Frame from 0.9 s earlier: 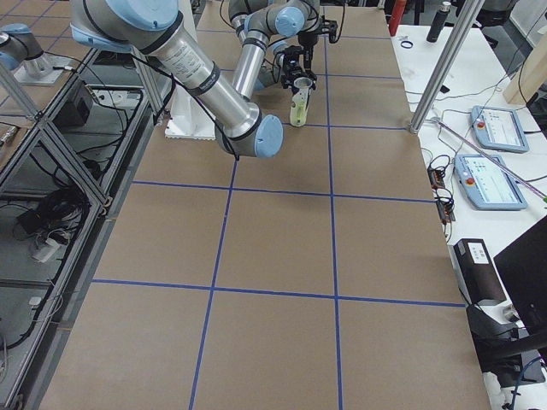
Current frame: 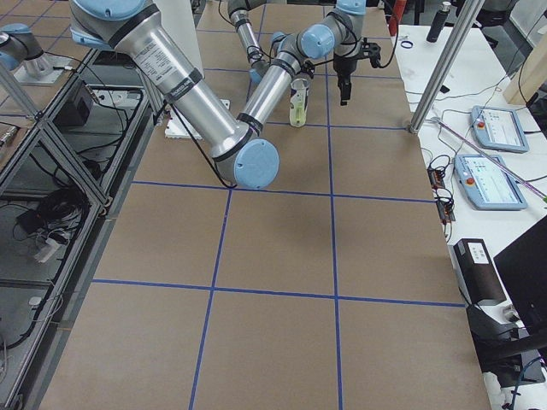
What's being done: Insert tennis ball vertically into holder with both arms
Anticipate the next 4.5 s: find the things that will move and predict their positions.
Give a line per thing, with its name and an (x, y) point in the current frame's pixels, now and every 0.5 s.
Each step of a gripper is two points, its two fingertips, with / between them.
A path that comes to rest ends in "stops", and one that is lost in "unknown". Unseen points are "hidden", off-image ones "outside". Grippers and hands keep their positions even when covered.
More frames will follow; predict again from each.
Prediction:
robot's left gripper: (310, 78)/(291, 82) (314, 62)/(295, 67) (328, 41)/(312, 47) (345, 13)/(332, 20) outside outside outside stops
robot's right gripper: (340, 87)/(342, 104) (354, 126)/(361, 145) (366, 181)/(379, 203) (347, 242)/(359, 270) (329, 263)/(338, 293) (328, 264)/(335, 294) (329, 262)/(335, 292) (330, 261)/(337, 291) stops

